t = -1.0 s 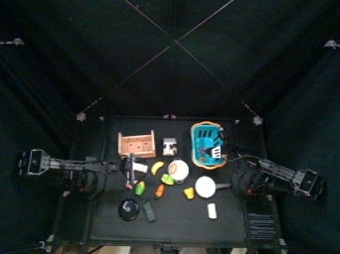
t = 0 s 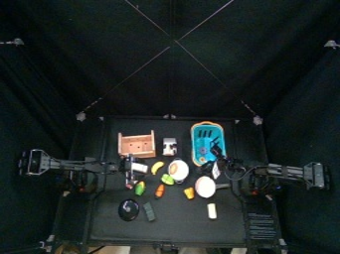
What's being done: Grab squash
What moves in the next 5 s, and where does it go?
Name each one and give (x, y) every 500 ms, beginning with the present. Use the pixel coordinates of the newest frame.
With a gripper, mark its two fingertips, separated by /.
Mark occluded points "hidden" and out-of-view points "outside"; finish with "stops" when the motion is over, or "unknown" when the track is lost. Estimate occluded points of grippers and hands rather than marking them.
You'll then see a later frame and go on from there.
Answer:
yellow-orange toy squash: (189, 193) (189, 193) (189, 193) (189, 193) (189, 193) (189, 193) hidden hidden hidden (183, 188) (183, 188)
right gripper: (200, 169)/(201, 171) (199, 173)/(201, 175) (198, 178)/(200, 180) (196, 183)/(198, 185) (189, 190)/(191, 192) (186, 192)/(187, 194) (184, 192)/(185, 194) (182, 191)/(184, 193) (185, 188)/(182, 194) (187, 184)/(180, 194) (188, 182)/(179, 195)

